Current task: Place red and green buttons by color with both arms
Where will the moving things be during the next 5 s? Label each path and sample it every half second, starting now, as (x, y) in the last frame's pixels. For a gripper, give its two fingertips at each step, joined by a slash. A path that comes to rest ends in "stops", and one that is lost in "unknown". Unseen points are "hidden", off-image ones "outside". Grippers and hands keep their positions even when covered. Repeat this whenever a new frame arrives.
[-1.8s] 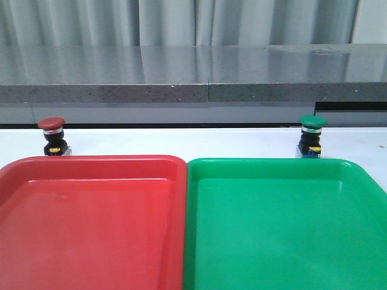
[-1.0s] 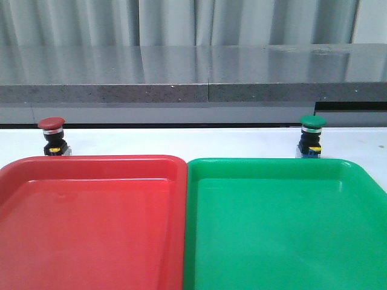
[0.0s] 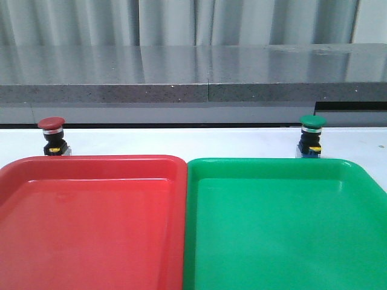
red push button: (55, 141) (55, 141) (55, 141) (55, 141) (55, 141) (55, 141) (55, 132) (52, 97) (53, 107) (63, 137) (71, 168)
robot's left gripper: outside outside outside (2, 88)/(40, 84) (47, 124)/(81, 122) (53, 141)/(84, 139) (60, 139)/(79, 138) (49, 83)/(70, 79) (46, 96)/(68, 90) (80, 137)/(103, 132) (73, 164)/(96, 160)

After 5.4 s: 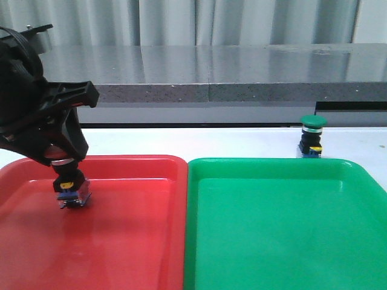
red push button: (68, 177) (61, 179) (57, 179) stops
robot's left gripper: (69, 173)/(93, 168) (67, 173)/(95, 168) (63, 174)/(99, 167) (57, 172)/(98, 167) (15, 120)/(57, 113) outside outside stops

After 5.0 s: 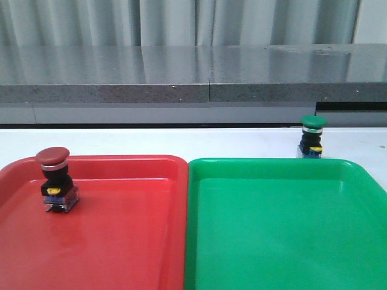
robot's right gripper: outside outside outside outside outside outside outside outside (383, 21)/outside (299, 67)/(338, 72) (289, 118)/(325, 121)

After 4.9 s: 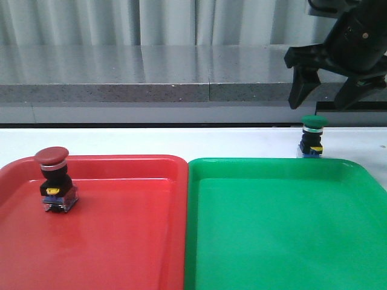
green push button: (311, 140) (311, 140) (314, 127) (312, 132) (308, 145) (299, 171) (296, 176) stops
robot's right gripper: (291, 111)/(327, 113) (287, 135)/(321, 137) (293, 132)/(315, 133) (299, 83)/(322, 84) (275, 138)/(301, 138) (273, 164)/(298, 165) (269, 169)/(294, 169) (265, 175)/(300, 176) (272, 95)/(309, 97) (386, 25)/outside outside

